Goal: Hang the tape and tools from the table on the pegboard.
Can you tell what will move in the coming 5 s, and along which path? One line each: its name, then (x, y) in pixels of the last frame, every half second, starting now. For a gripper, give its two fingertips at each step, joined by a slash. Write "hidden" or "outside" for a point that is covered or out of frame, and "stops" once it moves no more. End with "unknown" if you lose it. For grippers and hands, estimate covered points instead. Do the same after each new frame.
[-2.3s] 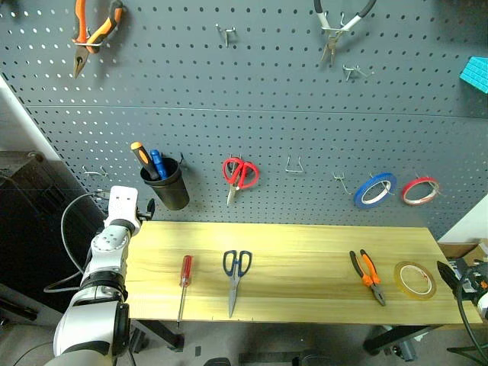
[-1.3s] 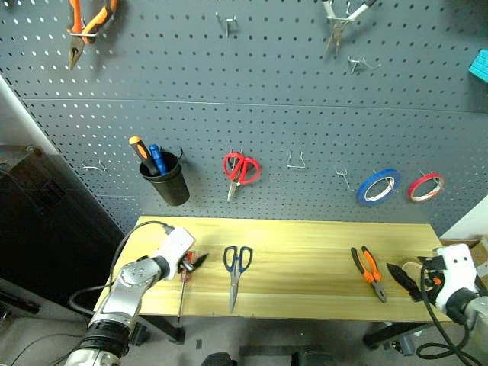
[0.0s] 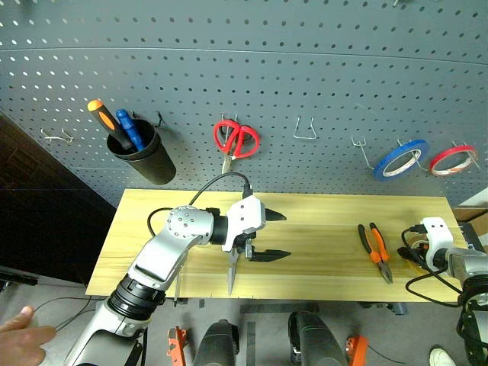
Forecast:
yellow tape roll: (424, 257) (435, 258) (411, 212) (389, 188) (370, 172) (351, 157) (353, 162) stops
orange and black pliers: (377, 253) (380, 254) (376, 252) (374, 251) (373, 250) (373, 250) (374, 253) (374, 256) (355, 223) (329, 169) (303, 117)
left gripper: (287, 219)/(291, 254) (282, 221)/(285, 258) (268, 197)/(278, 230) (265, 187)/(278, 218) (266, 182)/(280, 213) (267, 177)/(282, 208) (265, 178)/(280, 208) (263, 179)/(279, 209) (253, 178)/(271, 205) (237, 176)/(259, 199) (226, 174)/(250, 192)
right gripper: (397, 251)/(418, 245) (416, 258)/(425, 254) (385, 227)/(395, 221) (374, 228)/(390, 222) (372, 240)/(393, 234) (371, 252)/(396, 246) (366, 254)/(392, 249) (362, 258)/(388, 254) (346, 229)/(369, 223) (318, 178)/(343, 168) (291, 128)/(318, 115)

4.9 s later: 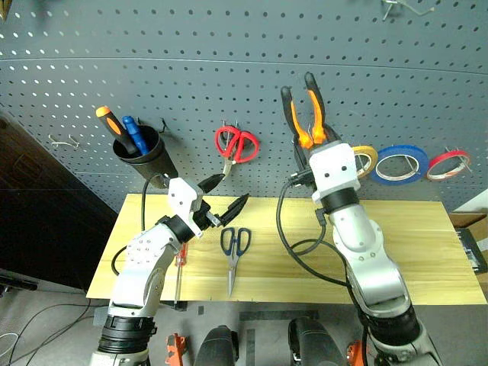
orange and black pliers: (307, 125) (300, 118) (297, 120) (306, 126) (310, 130) (307, 130) (304, 131) (306, 131) stops
blue-handled scissors: (234, 256) (234, 256) (233, 256) (235, 256) (235, 256) (234, 255) (234, 254) (234, 251) (231, 243) (229, 227) (232, 204)
left gripper: (225, 175)/(249, 194) (228, 169)/(252, 188) (231, 163)/(255, 183) (229, 203)/(253, 214) (224, 242)/(250, 246) (221, 257)/(249, 260) (225, 257)/(244, 259) (229, 255)/(236, 257) (225, 247)/(232, 250) (223, 232)/(230, 237) (222, 209)/(233, 216)
right gripper: (296, 137)/(322, 124) (289, 128)/(315, 117) (287, 128)/(310, 120) (294, 178)/(320, 166) (294, 234)/(318, 214) (288, 264)/(306, 236) (291, 263)/(308, 235) (291, 261)/(309, 233) (292, 250)/(312, 223) (295, 228)/(319, 203) (293, 221)/(317, 194)

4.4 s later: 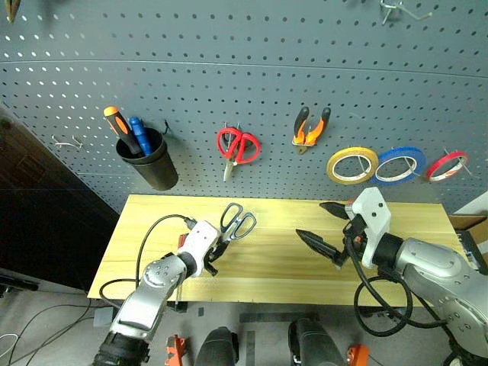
yellow tape roll: (352, 165) (352, 165) (351, 165) (351, 166) (350, 166) (351, 167) (353, 168) (355, 169) (355, 177) stops
orange and black pliers: (309, 131) (309, 131) (308, 132) (308, 132) (308, 132) (310, 132) (311, 133) (313, 133) (316, 143) (315, 145) (314, 147)
blue-handled scissors: (229, 232) (231, 209) (234, 186) (236, 167) (235, 164) (241, 162) (242, 162) (244, 162) (245, 169) (246, 170) (249, 173)
red-handled screwdriver: (181, 265) (181, 266) (181, 266) (181, 267) (181, 266) (177, 258) (174, 247) (170, 236) (156, 123) (145, 106) (163, 148)
left gripper: (223, 237)/(230, 241) (222, 213)/(233, 220) (222, 190)/(236, 200) (213, 182)/(232, 194) (172, 241)/(203, 247) (167, 238)/(191, 243) (168, 231)/(187, 235) (169, 224)/(182, 228) (144, 114)/(165, 119) (130, 91)/(153, 92) (133, 117)/(176, 121)
right gripper: (296, 230)/(319, 204) (293, 223)/(318, 196) (291, 216)/(316, 187) (287, 215)/(312, 184) (278, 236)/(299, 204) (277, 239)/(297, 205) (278, 237)/(296, 202) (278, 236)/(295, 198) (287, 223)/(300, 183) (287, 215)/(301, 175) (294, 209)/(311, 173)

